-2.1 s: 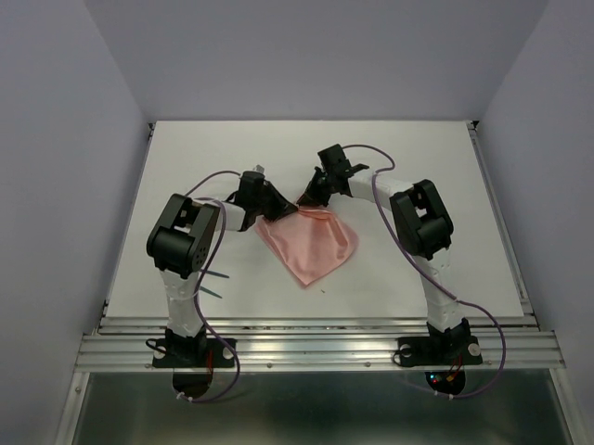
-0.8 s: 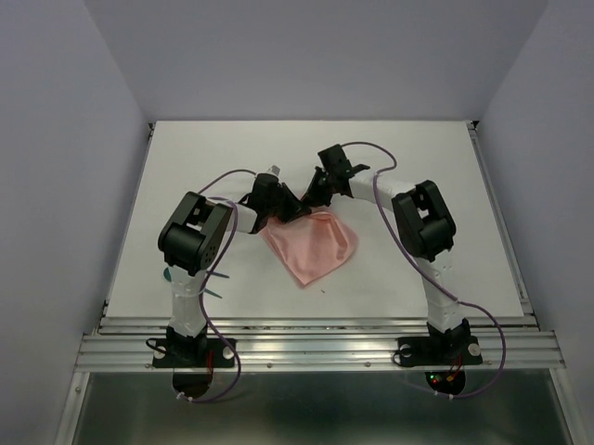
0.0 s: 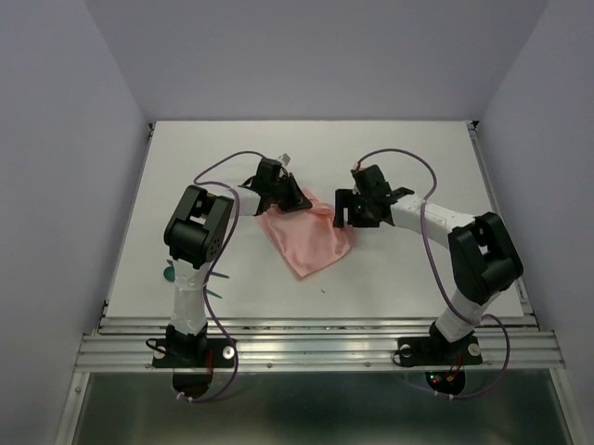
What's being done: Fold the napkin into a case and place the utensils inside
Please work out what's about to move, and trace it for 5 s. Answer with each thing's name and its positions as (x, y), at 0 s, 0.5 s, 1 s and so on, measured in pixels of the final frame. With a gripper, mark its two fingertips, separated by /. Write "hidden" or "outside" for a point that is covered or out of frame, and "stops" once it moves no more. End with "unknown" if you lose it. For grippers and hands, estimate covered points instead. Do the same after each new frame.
robot's right gripper: (333, 224)/(354, 224) (330, 242)/(347, 245) (336, 233)/(351, 238) (346, 227)/(346, 227) (340, 227)/(340, 227) (342, 228)/(342, 228) (330, 236)/(347, 229) (342, 222)/(366, 220) (348, 222)/(363, 227) (340, 224)/(343, 226) (336, 233)/(339, 234)

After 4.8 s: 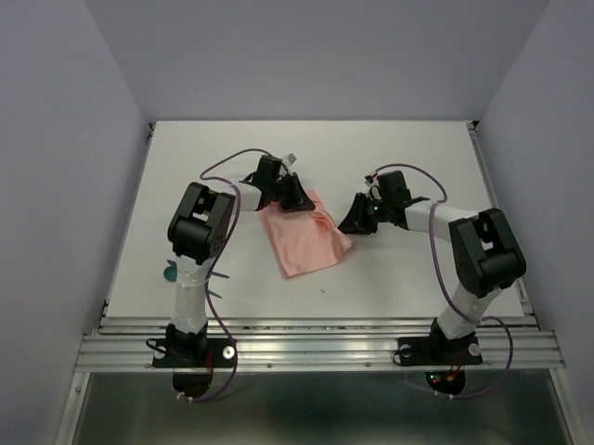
robot's right gripper: (336, 230)/(339, 231) (335, 235)/(337, 236) (320, 239)/(322, 240) (329, 235)/(336, 236) (350, 239)/(365, 248) (348, 240)/(354, 251) (350, 239)/(351, 241) (349, 238)/(352, 244) (353, 243)/(353, 243) (347, 238)/(347, 238) (339, 249)/(339, 249)

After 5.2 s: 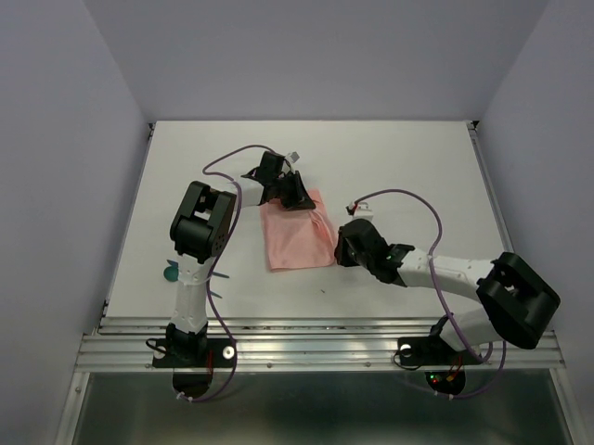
robot's left gripper: (313, 207)/(313, 207) (313, 207)/(313, 207) (313, 207)/(313, 207) (313, 207)/(313, 207) (313, 207)/(313, 207) (313, 207)/(313, 207) (313, 207)/(313, 207) (313, 207)/(313, 207) (311, 207)/(311, 207) (296, 211)/(302, 209) (290, 201)/(298, 198)
robot's right gripper: (335, 251)/(339, 250) (330, 224)/(349, 223) (323, 226)/(336, 228) (320, 224)/(326, 226) (323, 225)/(328, 227) (325, 220)/(326, 220) (324, 225)/(324, 225) (314, 229)/(314, 229) (313, 239)/(313, 239) stops

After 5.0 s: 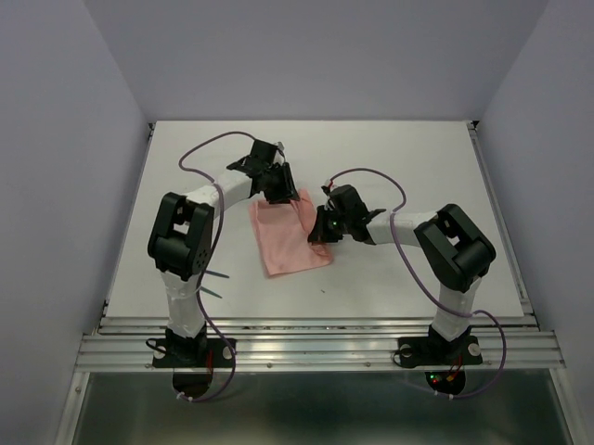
robot's left gripper: (290, 201)/(298, 198) (284, 196)/(304, 187) (289, 204)/(303, 197) (294, 203)/(303, 198) (296, 203)/(304, 199) (299, 200)/(303, 199) (297, 200)/(304, 197) (299, 200)/(299, 200) stops
robot's right gripper: (310, 240)/(310, 240) (309, 240)/(309, 240) (309, 240)/(309, 240) (309, 240)/(309, 240) (309, 241)/(309, 241) (308, 242)/(308, 242) (308, 242)/(308, 242) (311, 242)/(311, 242) (316, 243)/(322, 242) (318, 247)/(329, 245) (325, 254)/(336, 250)

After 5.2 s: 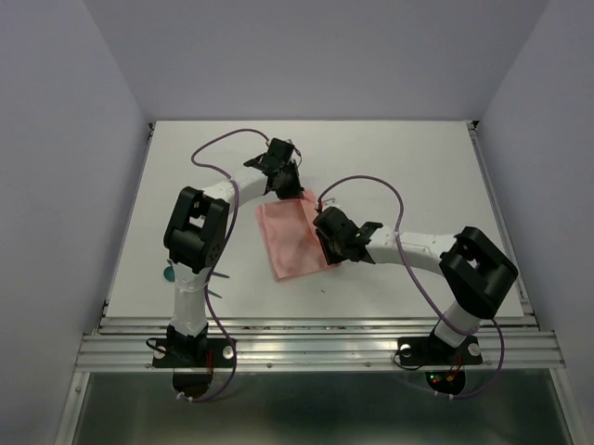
robot's left gripper: (302, 196)/(302, 196) (303, 195)/(303, 195) (295, 200)/(308, 197) (298, 207)/(306, 204) (299, 206)/(306, 203) (301, 206)/(308, 204) (304, 204)/(304, 204) (302, 203)/(302, 203) (299, 198)/(299, 198) (295, 195)/(295, 195) (293, 194)/(293, 194)
robot's right gripper: (328, 255)/(335, 252) (335, 248)/(335, 248) (333, 248)/(333, 248) (332, 248)/(332, 248) (332, 248)/(332, 248) (330, 248)/(330, 248) (330, 248)/(330, 248) (332, 245)/(332, 245) (326, 242)/(326, 242) (318, 246)/(318, 246) (312, 249)/(312, 249)

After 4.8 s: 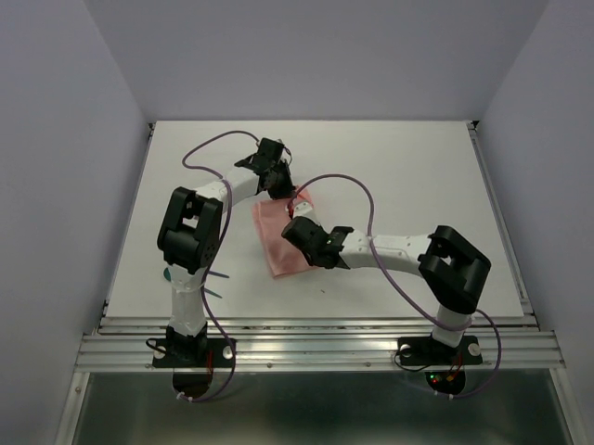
pink cloth napkin: (289, 234) (286, 234) (282, 234) (278, 236) stops
robot's left gripper: (295, 195)/(295, 195) (292, 196)/(292, 196) (284, 203)/(292, 200) (277, 192)/(288, 189) (274, 191)/(282, 189) (287, 210)/(287, 210) (286, 217)/(286, 217) (288, 216)/(288, 216) (289, 215)/(289, 215) (289, 215)/(289, 215) (289, 204)/(289, 204)
robot's right gripper: (316, 249)/(316, 249) (311, 253)/(311, 253) (301, 259)/(307, 255) (289, 264)/(303, 257) (288, 265)/(302, 257) (288, 266)/(303, 258) (287, 262)/(308, 251) (306, 245)/(306, 244) (298, 261)/(298, 261) (295, 268)/(295, 268) (294, 270)/(294, 270)

